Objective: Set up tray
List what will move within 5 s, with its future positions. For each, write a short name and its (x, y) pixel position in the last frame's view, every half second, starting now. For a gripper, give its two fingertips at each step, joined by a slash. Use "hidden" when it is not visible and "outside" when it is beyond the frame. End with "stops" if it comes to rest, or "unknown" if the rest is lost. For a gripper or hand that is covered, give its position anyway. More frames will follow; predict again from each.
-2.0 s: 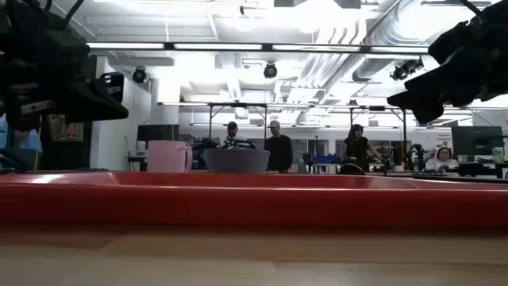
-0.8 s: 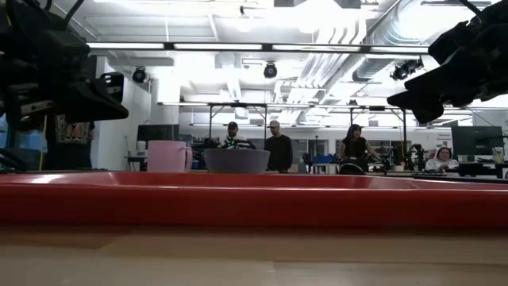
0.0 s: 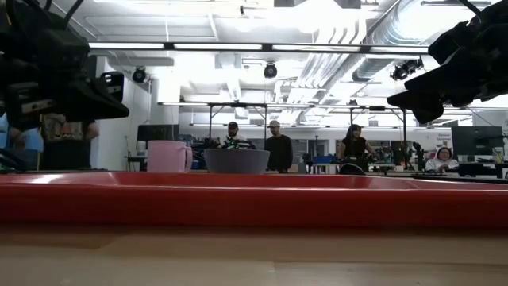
robot's left gripper: (126, 115)/(123, 116) (125, 117)/(122, 117) (126, 115)/(124, 113) (133, 115)/(131, 114) (145, 72)/(143, 71) (140, 66)/(138, 65) (140, 61)/(138, 60) (122, 71)/(120, 70) (114, 79)/(113, 79) (112, 90)/(112, 91) (112, 91)/(112, 91)
robot's right gripper: (406, 91)/(392, 104) (406, 91)/(392, 104) (392, 106)/(383, 103) (393, 82)/(386, 101) (396, 13)/(384, 38) (371, 21)/(371, 37) (344, 3)/(347, 14) (291, 36)/(296, 47) (226, 68)/(234, 76) (191, 115)/(201, 122) (179, 127)/(190, 134)

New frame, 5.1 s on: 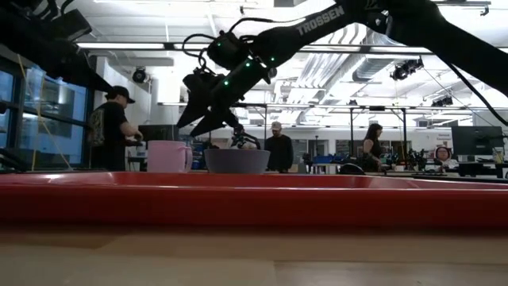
pink mug: (168, 157) (168, 157) (168, 157) (168, 157) (166, 152) (174, 119) (208, 72) (267, 65) (303, 47) (331, 50) (335, 128)
robot's right gripper: (177, 126)/(189, 133) (178, 132)/(193, 138) (168, 152)/(184, 158) (172, 152)/(180, 155) (176, 153)/(178, 153) (183, 111)/(185, 111) (221, 54)/(222, 55) (291, 44)/(292, 45) (327, 12)/(328, 13) (349, 33)/(350, 36) (359, 116)/(360, 118)

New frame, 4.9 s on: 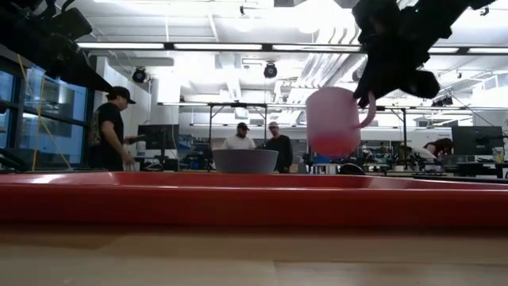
pink mug: (336, 122) (331, 156) (339, 158) stops
robot's right gripper: (356, 103)/(358, 105) (354, 140)/(355, 141) (367, 157)/(369, 158) (364, 155)/(373, 161) (346, 108)/(359, 123) (386, 51)/(394, 65) (448, 38)/(451, 51) outside outside outside outside

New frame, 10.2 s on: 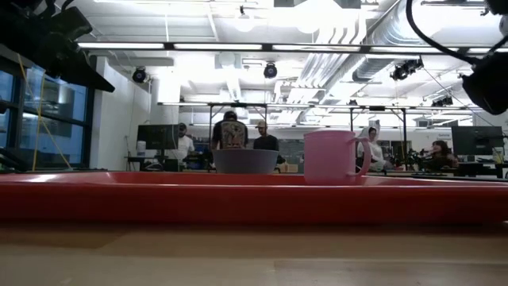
pink plate: hidden hidden hidden hidden hidden hidden hidden (488, 181) (371, 116) (263, 76) (196, 107)
robot's right gripper: outside outside outside outside outside outside outside outside (476, 84)/(476, 84) (347, 60)/(347, 60) (299, 105)/(299, 105)

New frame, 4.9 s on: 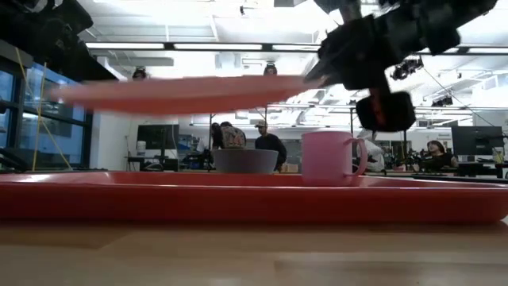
pink plate: (189, 94) (222, 159) (287, 164) (315, 174) (311, 178) (310, 179) (308, 180) (301, 184) stops
robot's right gripper: (305, 86)/(305, 86) (318, 133)/(318, 133) (380, 142)/(380, 142) (404, 163)/(404, 163) (392, 180)/(392, 180) (391, 180)/(391, 180) (387, 178)/(387, 178) (373, 171)/(383, 178) (368, 156)/(390, 173) (355, 49)/(365, 74) outside

